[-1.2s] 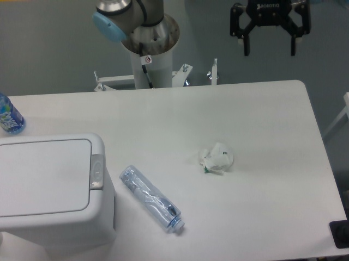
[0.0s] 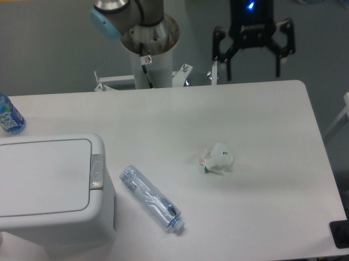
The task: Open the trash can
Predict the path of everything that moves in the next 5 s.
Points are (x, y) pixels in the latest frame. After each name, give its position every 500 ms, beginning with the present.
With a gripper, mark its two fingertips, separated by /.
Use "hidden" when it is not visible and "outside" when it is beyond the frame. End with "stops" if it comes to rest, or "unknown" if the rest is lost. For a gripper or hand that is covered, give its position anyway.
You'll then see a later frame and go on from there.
gripper: (279, 72)/(234, 76) (217, 121)/(174, 125) (172, 159)/(129, 160) (147, 170)/(103, 170) (142, 171)/(99, 172) (139, 173)/(97, 173) (140, 174)/(98, 174) (140, 175)/(98, 175) (140, 176)/(99, 176) stops

